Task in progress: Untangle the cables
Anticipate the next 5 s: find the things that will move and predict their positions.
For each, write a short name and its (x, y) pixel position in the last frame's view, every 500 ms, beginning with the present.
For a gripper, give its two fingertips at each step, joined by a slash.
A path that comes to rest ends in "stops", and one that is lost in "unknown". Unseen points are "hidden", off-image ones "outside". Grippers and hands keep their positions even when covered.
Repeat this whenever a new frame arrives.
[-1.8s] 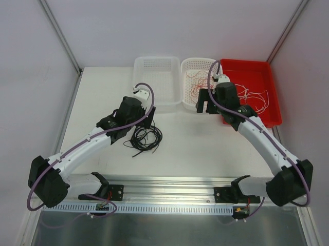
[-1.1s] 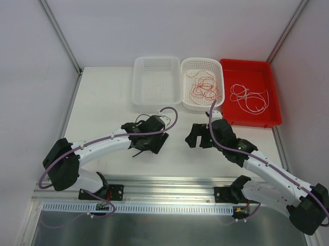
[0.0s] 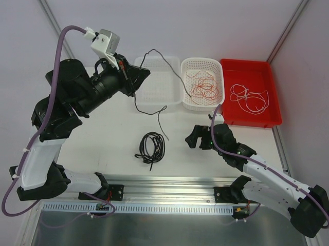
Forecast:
thin black wire: (156, 93) (141, 110) (140, 93) (151, 75) (156, 79) (157, 85) stops
long coiled black USB cable: (152, 147) (147, 150) stops
robot's left gripper: (150, 70)/(151, 70) (148, 79)/(148, 79) (137, 46)/(138, 46) (149, 22)/(150, 22) (149, 53)/(150, 53) (155, 82)/(158, 83) (147, 88)/(160, 87) (134, 86)/(151, 83) (129, 140)/(144, 136) (133, 150)/(145, 147) (134, 151)/(147, 148)
robot's right gripper: (186, 139)/(201, 138) (185, 140)/(200, 139) (185, 141)/(200, 139) (188, 143)/(203, 141) (187, 145)/(202, 142) (187, 146)/(202, 143) (188, 146)/(203, 143) (189, 147)/(204, 144) (177, 152)/(189, 148) (161, 148)/(168, 146) (161, 146)/(161, 146)

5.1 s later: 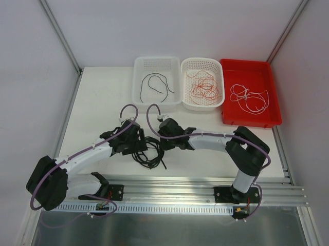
long coiled black USB cable: (148, 152) (168, 137) (173, 138) (173, 137) (172, 133) (171, 131) (169, 133) (171, 131) (173, 117) (173, 118) (169, 116)
flat black cable: (151, 154) (169, 144) (172, 145) (172, 145) (171, 144) (171, 145) (171, 145) (171, 145) (171, 145) (167, 145) (166, 142)
short looped black USB cable: (148, 153) (168, 140) (173, 142) (173, 142) (173, 144) stops
robot's left gripper: (134, 151)/(147, 148) (139, 147)/(152, 144) (147, 144)/(158, 141) (162, 142)/(163, 142) (162, 126)/(163, 126) (155, 124)/(156, 124) (157, 128)/(158, 128) (158, 129)/(160, 129) (147, 125)/(163, 128) (153, 130)/(164, 131) (155, 127)/(156, 127)
robot's right gripper: (162, 146)/(162, 146) (182, 135)/(183, 135) (187, 138)/(187, 138) (186, 139)/(187, 139) (181, 138)/(196, 137) (187, 133)/(200, 131) (184, 136)/(195, 134) (187, 129)/(187, 129) (195, 95)/(195, 95) (189, 98)/(189, 98) (195, 108)/(195, 108)

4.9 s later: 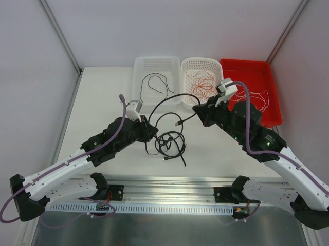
long coiled black USB cable: (172, 120) (154, 90) (160, 101) (159, 109) (157, 118) (154, 135) (147, 125) (155, 88) (155, 64) (154, 83) (154, 83)
flat black cable: (166, 145) (165, 126) (166, 133) (168, 137) (173, 139) (176, 139) (180, 143) (183, 138) stops
robot's left gripper: (156, 128)/(158, 129) (139, 92)/(140, 92) (148, 100)/(149, 100) (149, 108)/(150, 108) (146, 116)/(146, 116) (147, 136)/(148, 137) (135, 127)/(136, 127) (145, 90)/(146, 89) (148, 63)/(149, 63) (141, 82)/(153, 74) (158, 110)/(174, 109)
robot's right gripper: (195, 106)/(195, 106) (188, 125)/(198, 122) (176, 138)/(185, 132) (164, 135)/(173, 129) (169, 129)/(169, 129) (181, 123)/(181, 123) (179, 137)/(193, 135) (197, 132)/(214, 133) (200, 131)/(218, 133) (200, 132)/(218, 133) (202, 135)/(220, 136)

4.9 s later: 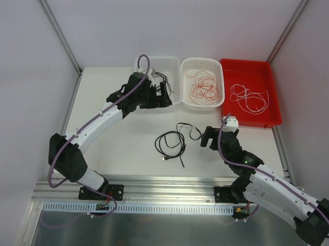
flat black cable: (183, 138) (183, 138) (183, 138) (181, 132) (172, 108) (157, 81) (158, 76) (160, 80) stops
robot's left gripper: (155, 104)/(171, 102) (170, 131)/(184, 133) (176, 128)/(186, 129) (179, 126)/(180, 126) (169, 92)/(169, 92) (149, 68)/(149, 68) (149, 58)/(151, 57) (140, 79)/(156, 77) (154, 120)/(170, 123) (170, 148)/(180, 154) (174, 154)/(177, 156)
robot's right gripper: (202, 135)/(220, 136) (204, 140)/(221, 141) (207, 145)/(224, 146) (209, 146)/(226, 147) (211, 145)/(229, 147) (211, 145)/(228, 147) (210, 147)/(228, 149) (208, 148)/(225, 149) (205, 151)/(221, 151) (205, 151)/(222, 152) (207, 153)/(223, 154)

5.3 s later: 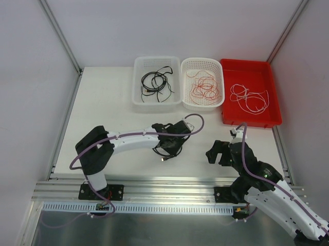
short looped black USB cable: (168, 146) (168, 116) (163, 102) (159, 135) (164, 148) (166, 151) (167, 151) (170, 147) (157, 135) (150, 105) (147, 75)
robot's left gripper: (175, 153)/(175, 153) (177, 113)/(178, 113) (159, 84)/(160, 85) (166, 126)/(166, 126) (173, 142)/(173, 142) (178, 147)/(178, 147) (177, 146)/(177, 146) (164, 149)/(164, 149) (165, 123)/(166, 123) (153, 48)/(154, 48) (157, 55)/(158, 55)
robot's right gripper: (207, 153)/(223, 154) (209, 152)/(226, 153) (207, 153)/(223, 153) (195, 149)/(209, 148) (182, 144)/(192, 142) (172, 142)/(180, 139) (173, 141)/(176, 140) (182, 139)/(182, 139) (182, 140)/(191, 138) (202, 145)/(216, 141) (214, 150)/(230, 147)

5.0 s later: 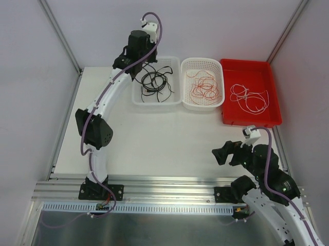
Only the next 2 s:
short looped black USB cable: (147, 75) (151, 81) stops
robot's left gripper: (157, 52)/(157, 52) (143, 82)/(160, 85) (107, 111)/(127, 110) (81, 139)/(100, 135) (83, 145)/(102, 139)
robot's right gripper: (213, 150)/(230, 147) (216, 149)/(233, 146) (230, 144)/(250, 144) (247, 146)/(269, 148) (245, 147)/(267, 150)

